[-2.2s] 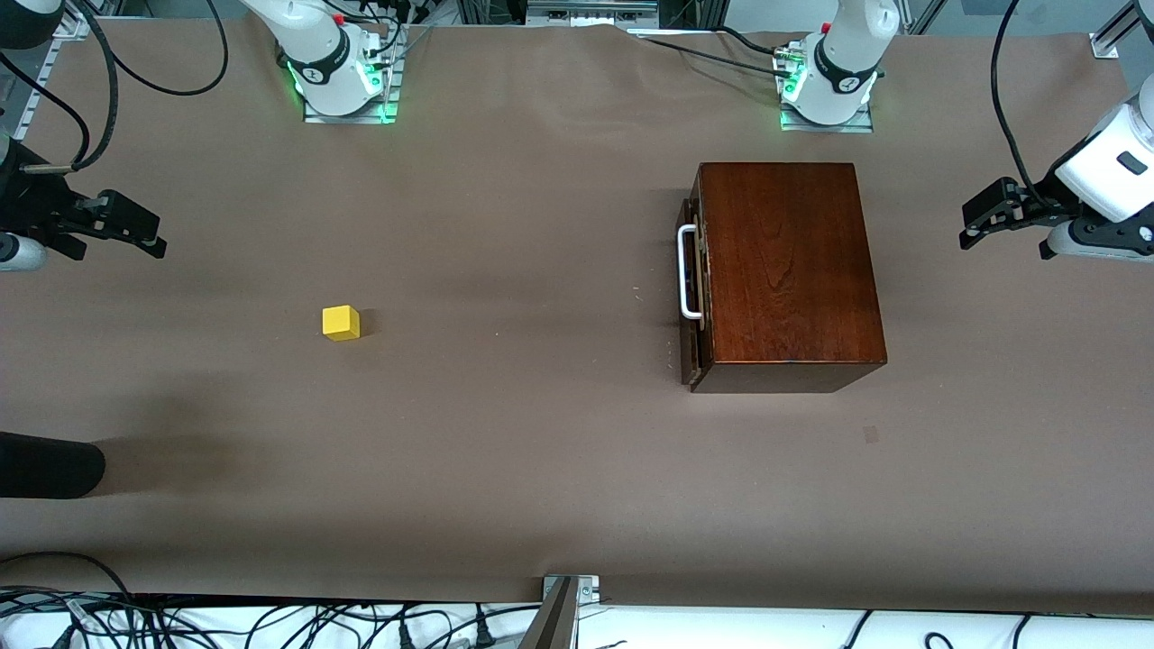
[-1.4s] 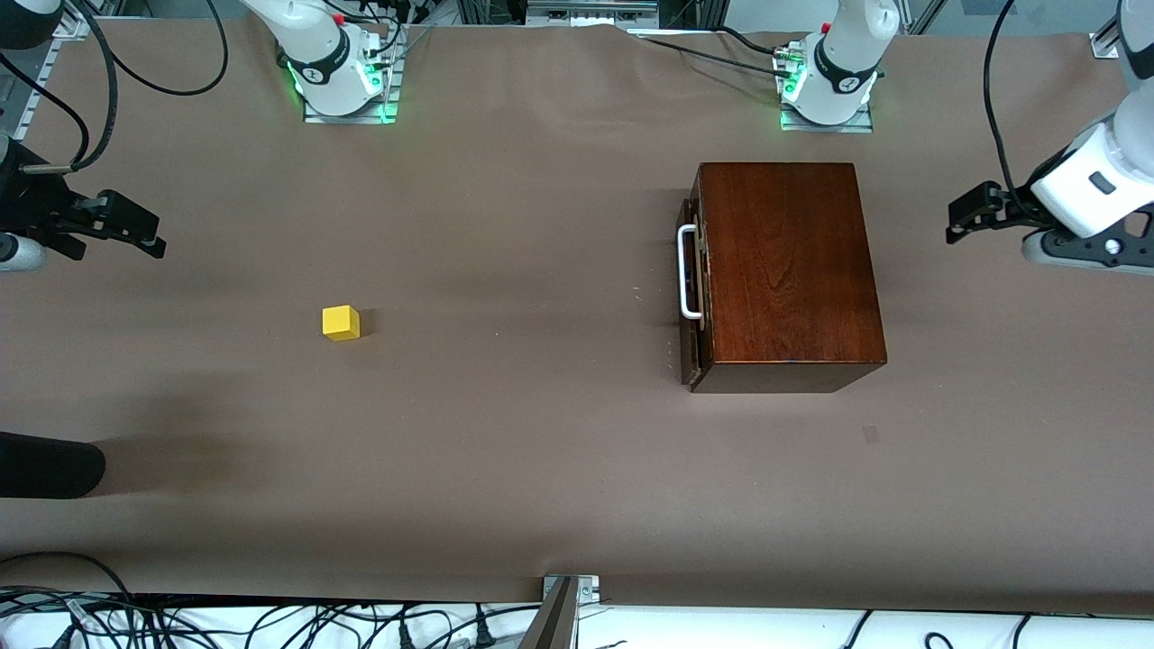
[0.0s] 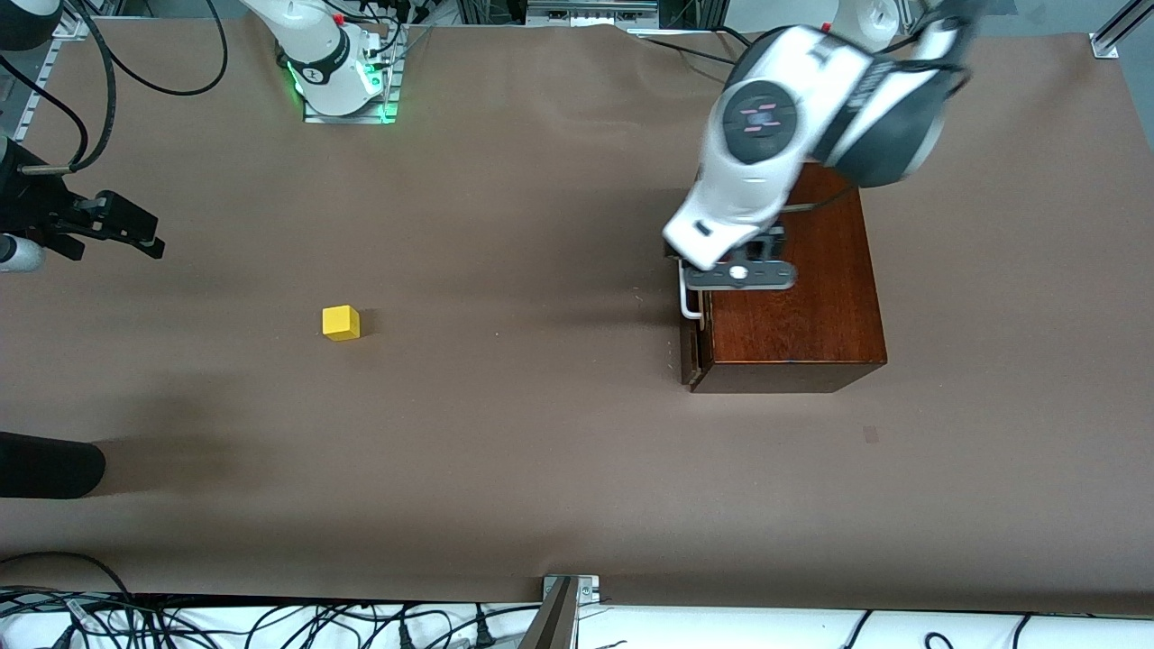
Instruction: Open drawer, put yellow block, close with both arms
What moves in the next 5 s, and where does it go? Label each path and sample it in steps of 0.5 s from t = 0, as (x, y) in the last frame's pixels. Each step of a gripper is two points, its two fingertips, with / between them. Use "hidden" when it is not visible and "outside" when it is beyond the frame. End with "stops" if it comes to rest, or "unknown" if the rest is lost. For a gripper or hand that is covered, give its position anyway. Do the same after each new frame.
wooden drawer with white handle: (774, 274) (774, 274) (774, 274) (774, 274) (770, 274) (763, 274) (742, 274) (720, 274) (699, 274) stops
robot's left gripper: (691, 251)/(753, 250) (649, 260)/(703, 257) (652, 262)/(704, 258) (642, 268)/(691, 265) (641, 275)/(689, 272) (625, 277)/(673, 273) (603, 282)/(652, 277) (571, 280)/(619, 276) (557, 277)/(606, 274) (552, 272)/(603, 268) (597, 241)/(658, 239)
robot's right gripper: (84, 253)/(158, 252) (84, 253)/(158, 252) (84, 253)/(158, 252) (84, 253)/(158, 252) (84, 253)/(158, 252) (84, 253)/(158, 252) (88, 255)/(162, 254) (107, 256)/(180, 253) (165, 277)/(231, 272) (204, 293)/(265, 284) (249, 311)/(304, 302)

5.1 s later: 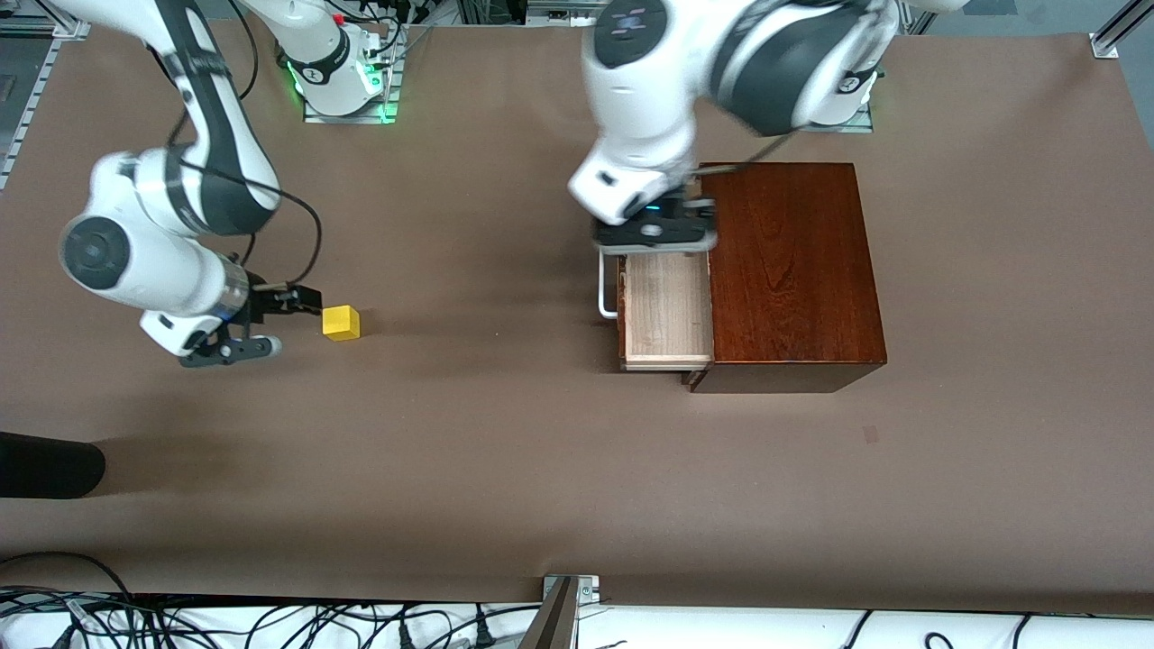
yellow block: (341, 323) (341, 323) (341, 323) (341, 323) (342, 326) (338, 328) (437, 295) (575, 232) (655, 191) (664, 220) (655, 240)
robot's left gripper: (628, 242)/(691, 240) (784, 266)/(858, 264) (884, 258)/(960, 259) (954, 274)/(1029, 275) (971, 260)/(1046, 259) (972, 257)/(1046, 255) (968, 256)/(1042, 255) (962, 252)/(1036, 252) stops
robot's right gripper: (260, 317)/(313, 310) (295, 326)/(343, 319) (308, 319)/(354, 313) (317, 320)/(360, 314) (327, 321)/(354, 317) (313, 326)/(342, 320) (395, 316)/(424, 300) (571, 221)/(591, 195) (654, 197)/(663, 172) (659, 232)/(660, 207) (649, 252)/(647, 227)

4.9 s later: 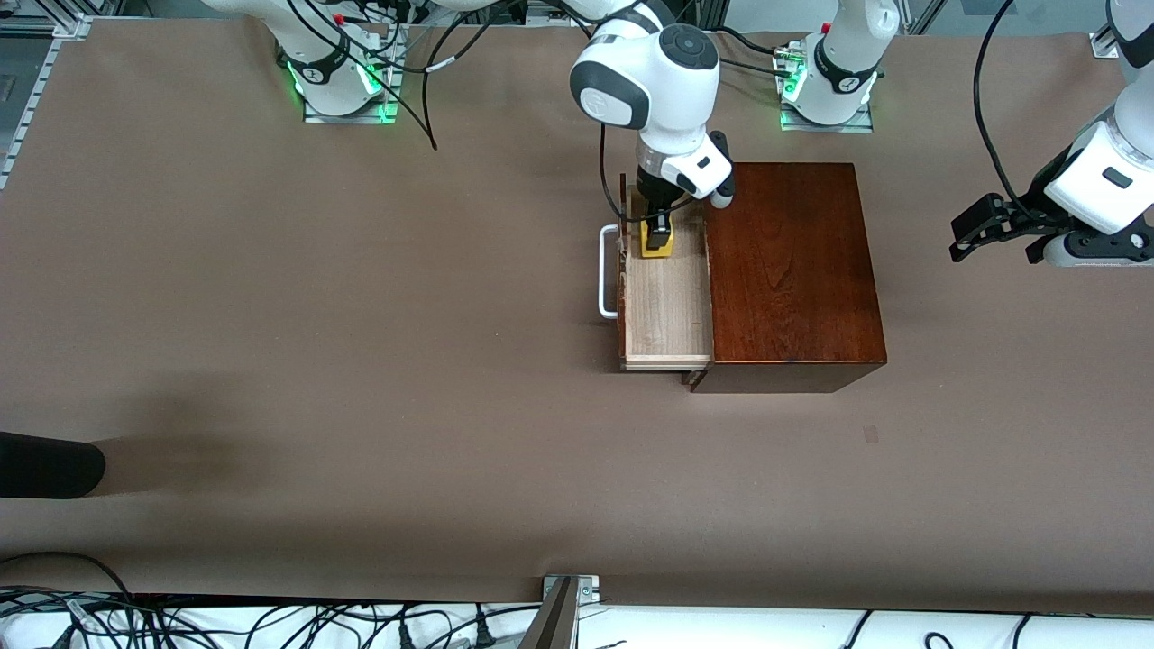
robot's left gripper: (961, 248)/(1035, 248) (961, 248)/(1035, 248) (961, 248)/(1035, 247) (961, 248)/(1035, 247) (944, 223)/(1017, 225) (869, 190)/(936, 202) (826, 225)/(879, 260) (700, 224)/(737, 276) (598, 224)/(611, 278) (584, 247)/(575, 295) (603, 250)/(594, 298)
robot's right gripper: (652, 248)/(650, 224) (647, 257)/(645, 232) (646, 271)/(643, 232) (633, 265)/(636, 219) (484, 306)/(516, 253) (284, 297)/(345, 243) (179, 218)/(246, 176) (141, 218)/(209, 191) (133, 218)/(204, 194) (130, 210)/(203, 197) (127, 212)/(200, 203)

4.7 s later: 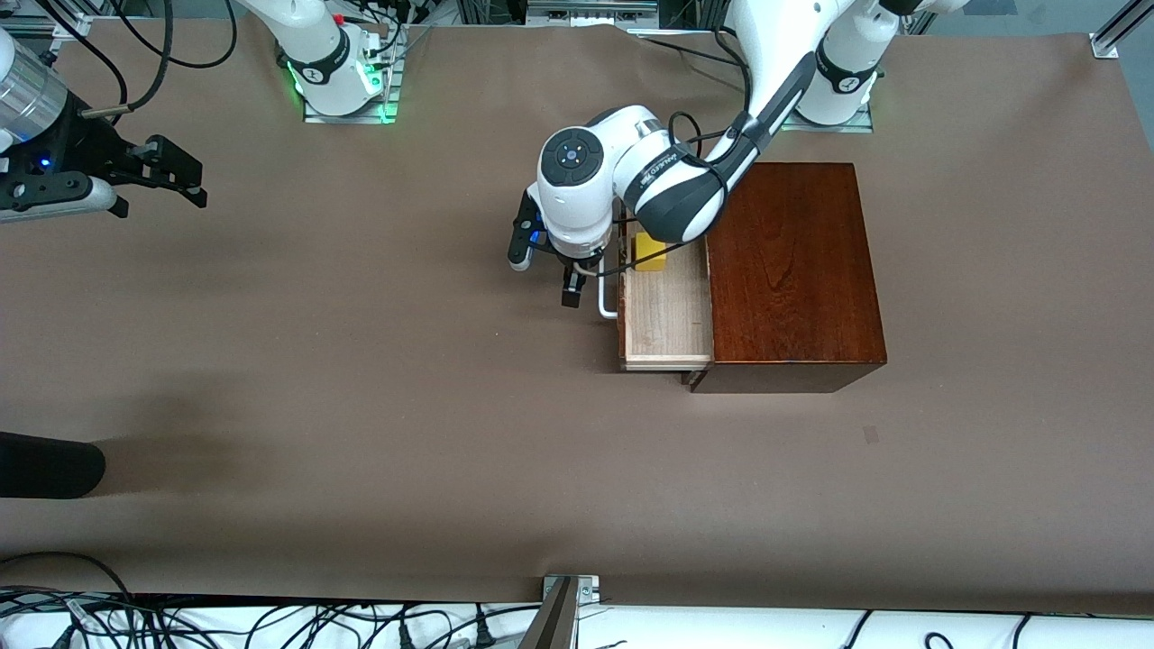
yellow block: (649, 251) (665, 252) (678, 252) hidden hidden hidden hidden hidden hidden hidden hidden
wooden drawer with white handle: (694, 274) (711, 274) (727, 274) (746, 274) (765, 274) stops
robot's left gripper: (588, 253)/(578, 300) (612, 251)/(604, 299) (641, 249)/(636, 299) (678, 247)/(674, 298) (685, 247)/(683, 299) (652, 227)/(662, 281) (744, 241)/(773, 297) (866, 268)/(929, 316) (901, 266)/(981, 282) (964, 236)/(1038, 238) (954, 229)/(1027, 230)

